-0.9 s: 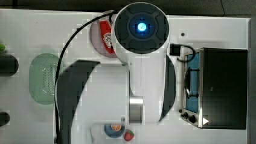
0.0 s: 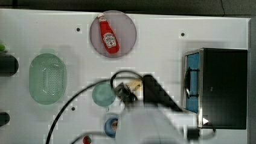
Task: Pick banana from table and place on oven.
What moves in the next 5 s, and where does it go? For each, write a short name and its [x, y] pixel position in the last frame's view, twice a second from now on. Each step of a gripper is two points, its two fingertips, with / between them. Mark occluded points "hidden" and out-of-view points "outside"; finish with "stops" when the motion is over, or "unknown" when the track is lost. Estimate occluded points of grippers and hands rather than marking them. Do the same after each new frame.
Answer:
peeled yellow banana: [132, 86] hidden [132, 86] [132, 86] [132, 86] [132, 85] [132, 83] [133, 81] [160, 84] [194, 89] [214, 91]
gripper: [147, 117]/[127, 93] [145, 97]/[132, 80] [139, 92]/[128, 78] [139, 87]/[128, 74] [139, 93]/[130, 80] [135, 87]/[130, 82] [134, 90]/[130, 86] [137, 88]/[132, 81] [153, 77]/[147, 69] [192, 88]/[187, 80] [241, 105]/[236, 98]

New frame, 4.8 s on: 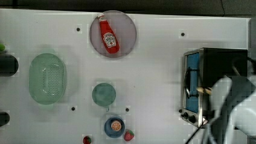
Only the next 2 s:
peeled yellow banana: [214, 91] hidden hidden hidden [222, 85]
gripper: [227, 97]/[222, 91] [247, 104]/[236, 94] [240, 95]/[220, 81] [208, 97]/[189, 79] [171, 108]/[148, 82]

